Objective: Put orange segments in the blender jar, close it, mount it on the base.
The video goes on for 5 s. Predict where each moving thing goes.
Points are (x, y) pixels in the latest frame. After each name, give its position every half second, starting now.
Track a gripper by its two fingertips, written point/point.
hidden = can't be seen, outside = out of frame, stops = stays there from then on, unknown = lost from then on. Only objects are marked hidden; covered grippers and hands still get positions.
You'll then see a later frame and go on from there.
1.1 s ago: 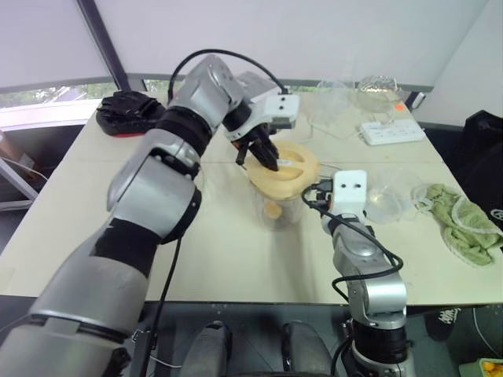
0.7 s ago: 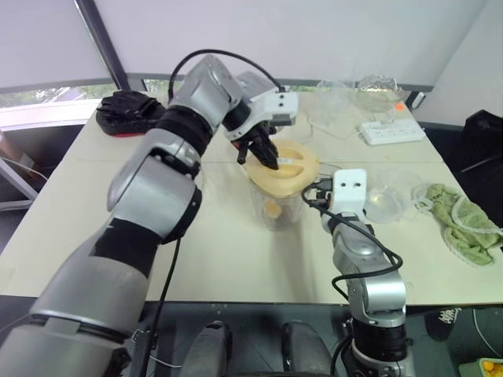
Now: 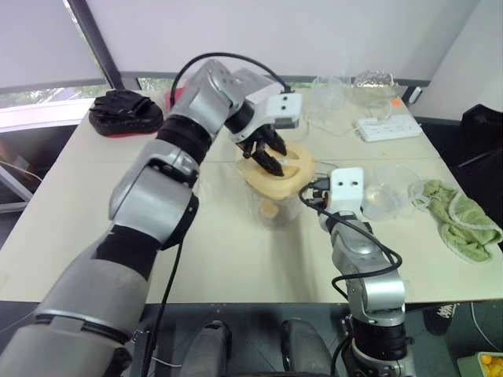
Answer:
clear blender jar: (277, 194) (275, 191) (270, 189) (277, 189) (284, 188) (285, 188) (288, 187) (299, 170) (287, 106) (254, 67) (251, 69)
yellow blender lid: (277, 169) (274, 166) (267, 167) (279, 164) (289, 162) (289, 163) (292, 161) (305, 141) (293, 62) (252, 13) (251, 14)
orange segment: (270, 209) (268, 206) (263, 206) (270, 203) (274, 202) (274, 202) (277, 202) (287, 186) (277, 126) (246, 89) (246, 89)
left gripper: (283, 175)/(285, 154) (287, 158)/(286, 137) (299, 90)/(290, 69) (241, 132)/(227, 121) (227, 162)/(210, 153) (228, 166)/(211, 157) (227, 186)/(211, 174) (230, 191)/(213, 178) (233, 208)/(217, 193) (229, 206)/(211, 193) (228, 206)/(210, 194)
right gripper: (321, 179)/(332, 179) (319, 176)/(330, 176) (313, 174)/(324, 174) (316, 183)/(340, 180) (320, 185)/(352, 181) (323, 181)/(353, 177) (331, 174)/(344, 172) (343, 157)/(354, 157) (336, 88)/(347, 88) (298, 48)/(309, 48) (293, 49)/(304, 49)

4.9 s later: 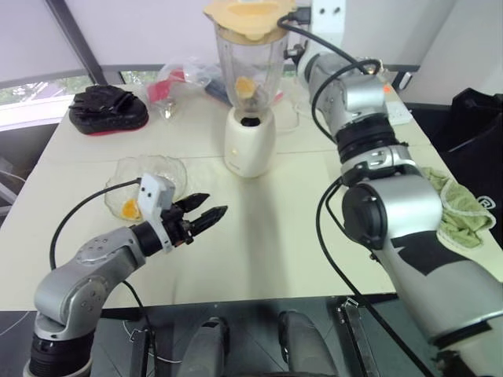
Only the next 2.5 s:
clear blender jar: (251, 68) (252, 74) (246, 75) (247, 80) stops
yellow blender lid: (251, 13) (251, 17) (245, 20) (246, 30) (246, 34) (249, 35)
orange segment: (245, 87) (248, 95) (240, 96) (242, 102) stops
left gripper: (228, 207)/(210, 195) (227, 203)/(209, 191) (226, 202)/(208, 189) (227, 197)/(209, 185) (228, 193)/(210, 182) (228, 192)/(210, 181)
right gripper: (293, 48)/(304, 48) (295, 52)/(306, 52) (288, 60)/(299, 60) (287, 67)/(299, 67) (283, 84)/(309, 82) (281, 97)/(311, 93)

